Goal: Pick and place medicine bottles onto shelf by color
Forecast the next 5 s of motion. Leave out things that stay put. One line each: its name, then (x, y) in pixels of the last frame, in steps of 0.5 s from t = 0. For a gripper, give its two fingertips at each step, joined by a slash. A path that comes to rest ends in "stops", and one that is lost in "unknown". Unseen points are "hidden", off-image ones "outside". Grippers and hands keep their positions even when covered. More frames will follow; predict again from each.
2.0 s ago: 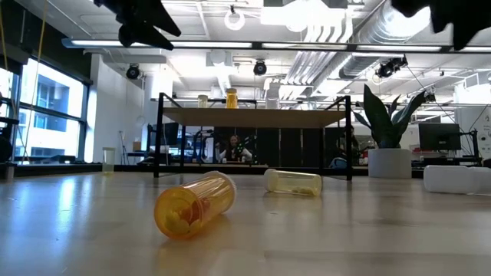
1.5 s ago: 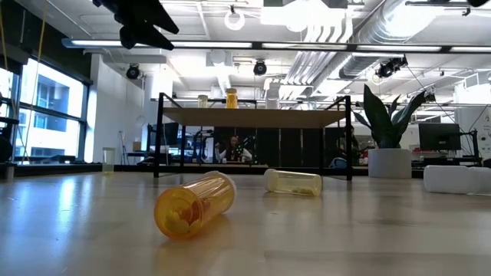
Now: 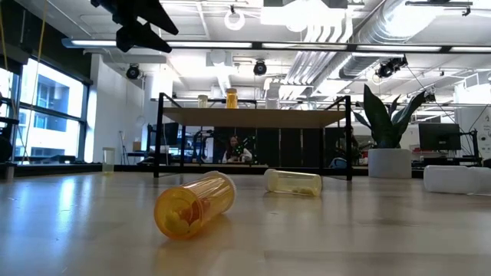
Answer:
translucent teal pill bottle: hidden hidden hidden (477, 81) (348, 60) (317, 61) (318, 69) (318, 83) (316, 99) stops
robot's right gripper: outside outside outside outside (328, 40)/(337, 52) (295, 32)/(301, 40) (314, 48)/(319, 51) (317, 77)/(321, 79) (314, 92)/(318, 94) stops

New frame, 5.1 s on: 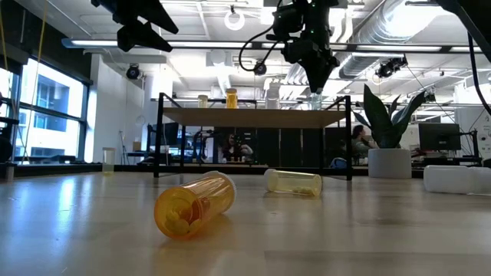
robot's left gripper: (172, 50)/(177, 34) (172, 50)/(177, 34) (172, 50)/(177, 34) (172, 50)/(177, 34) (172, 50)/(177, 34) (168, 54)/(174, 42) (127, 68)/(135, 64) (102, 93)/(118, 91) (96, 117)/(115, 115) (101, 139)/(122, 139) (99, 147)/(120, 149)
robot's right gripper: (314, 93)/(318, 95) (314, 93)/(318, 95) (313, 93)/(317, 95) (313, 94)/(318, 95) (308, 94)/(313, 95) (299, 81)/(304, 83) (289, 54)/(295, 56) (291, 49)/(296, 52) stops

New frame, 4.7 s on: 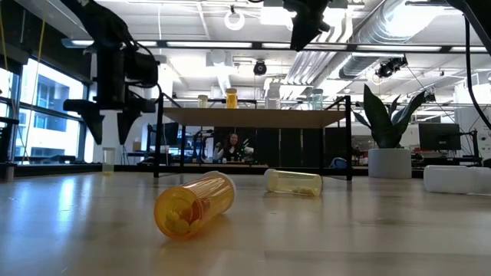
pale yellow pill bottle: (108, 160) (108, 160) (108, 160) (108, 160) (108, 160) (108, 153) (107, 146) (123, 121) (144, 92) (163, 67) (180, 58)
robot's left gripper: (100, 144)/(121, 144) (100, 148)/(121, 149) (102, 148)/(120, 149) (101, 150)/(114, 151) (100, 152)/(114, 153) (102, 152)/(112, 153) (100, 141)/(110, 142) (103, 128)/(112, 128) (130, 94)/(138, 93) (158, 57)/(166, 54) (177, 42)/(184, 38)

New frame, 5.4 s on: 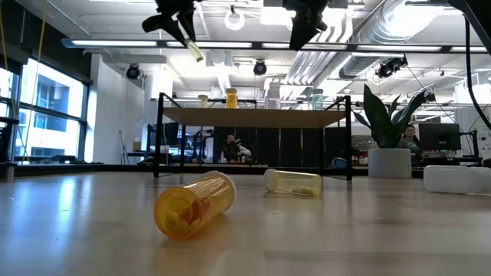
pale yellow pill bottle: (194, 50) (194, 65) (195, 80) (195, 95) (196, 97) (198, 100) stops
robot's left gripper: (187, 46)/(194, 42) (193, 70)/(199, 67) (192, 86)/(198, 84) (189, 89)/(195, 87) (192, 91)/(198, 90) (194, 95)/(200, 93) (196, 96)/(204, 94) (195, 96)/(205, 94) (197, 95)/(206, 91) (199, 86)/(208, 83) (201, 63)/(209, 58)

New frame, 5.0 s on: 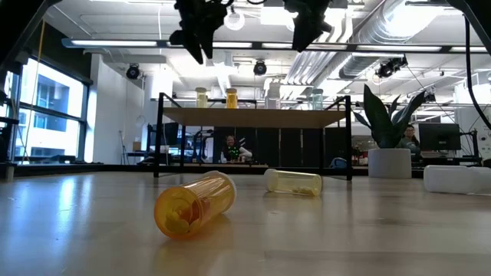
robot's left gripper: (201, 63)/(209, 58) (212, 39)/(218, 32) (196, 29)/(200, 21) (161, 25)/(164, 13) (138, 21)/(137, 6) (134, 18)/outside (135, 8)/outside (134, 16)/outside (132, 16)/outside stops
robot's right gripper: (294, 51)/(299, 53) (297, 48)/(301, 51) (290, 35)/(294, 40) (293, 36)/(296, 41) (319, 48)/(323, 53) (360, 40)/(367, 51) (405, 53)/(416, 64) (419, 43)/(437, 58) (440, 37)/(471, 52) (365, 61)/(384, 80) (289, 102)/(303, 116)

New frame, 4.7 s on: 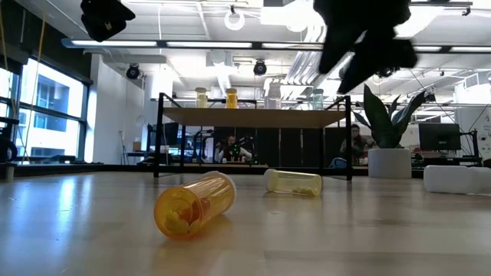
pale yellow pill bottle: (293, 182) (293, 182) (293, 182) (288, 175) (262, 136) hidden hidden hidden (191, 5) stops
robot's left gripper: (132, 16)/outside (132, 16)/outside (132, 16)/outside (132, 16)/outside outside outside outside outside outside (186, 12)/outside (187, 6)/outside
robot's right gripper: (322, 77)/(338, 95) (285, 129)/(298, 139) (293, 186)/(306, 189) (299, 192)/(306, 193) (278, 157)/(284, 162) (198, 29)/(203, 42) outside outside outside/(187, 9) stops

